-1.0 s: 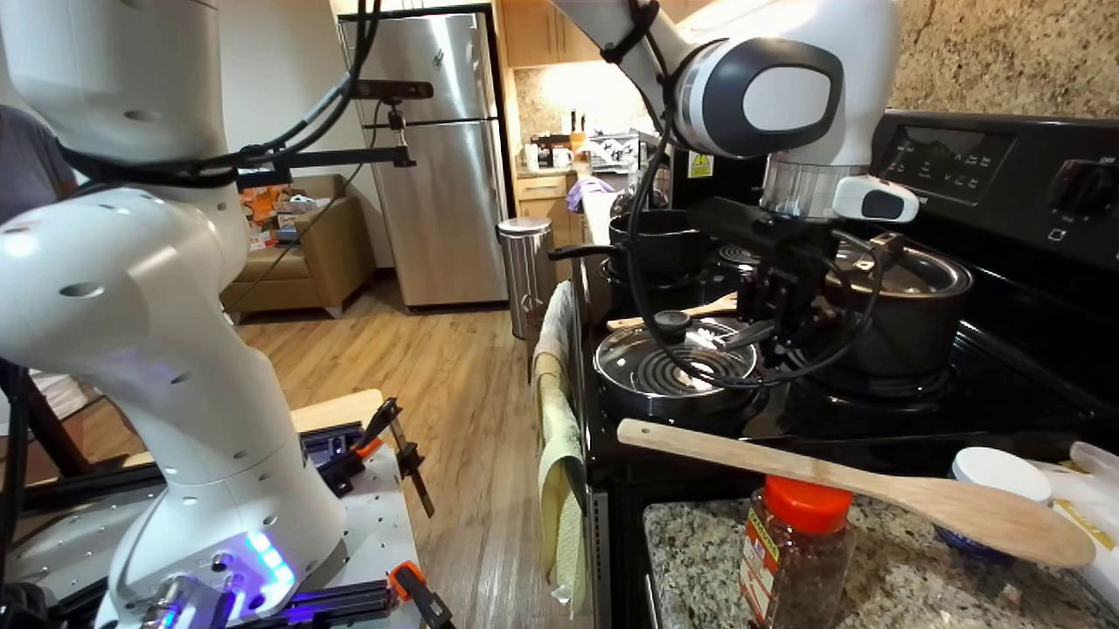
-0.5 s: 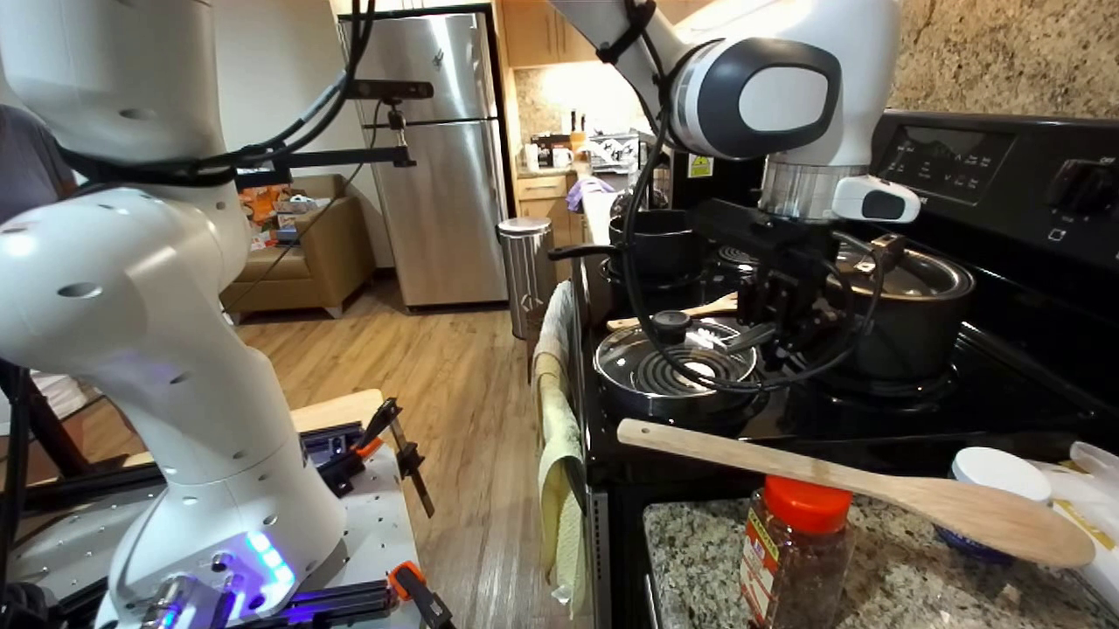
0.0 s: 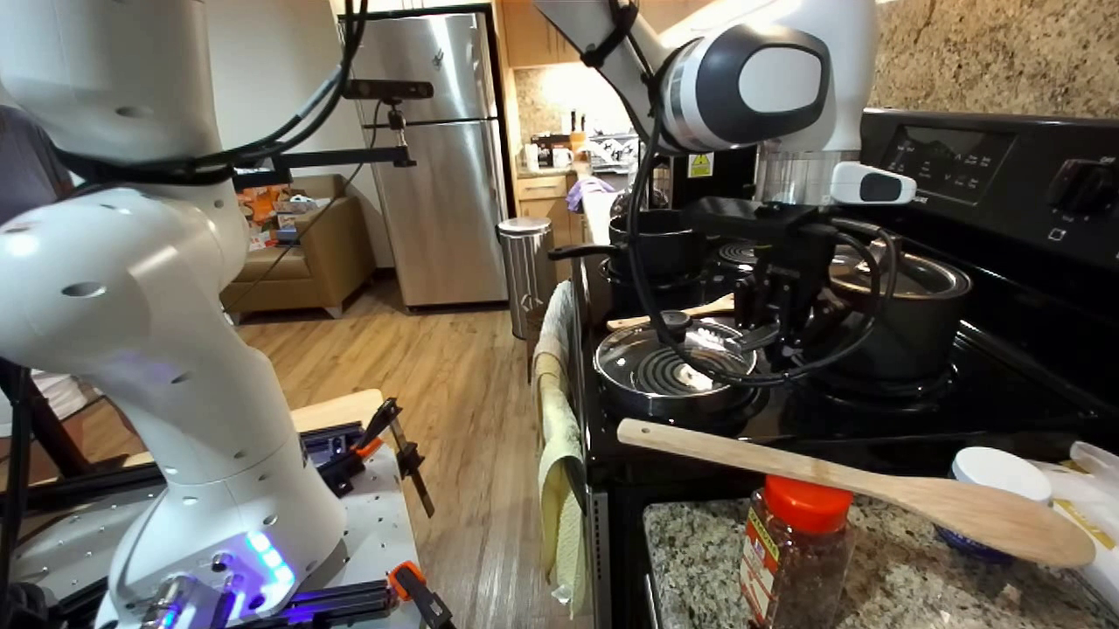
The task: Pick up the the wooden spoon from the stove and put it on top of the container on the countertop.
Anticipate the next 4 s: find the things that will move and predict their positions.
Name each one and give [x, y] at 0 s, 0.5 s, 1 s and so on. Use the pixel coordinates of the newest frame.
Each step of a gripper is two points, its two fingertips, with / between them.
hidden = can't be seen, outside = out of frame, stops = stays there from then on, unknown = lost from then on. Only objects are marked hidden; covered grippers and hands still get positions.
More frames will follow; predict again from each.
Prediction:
gripper: [779, 374]/[775, 372] [763, 386]/[759, 385] [760, 392]/[747, 386] [779, 394]/[734, 374] [788, 392]/[728, 366] [792, 389]/[726, 361] [781, 328]/[718, 309] [711, 259]/[662, 248] [643, 254]/[608, 235]

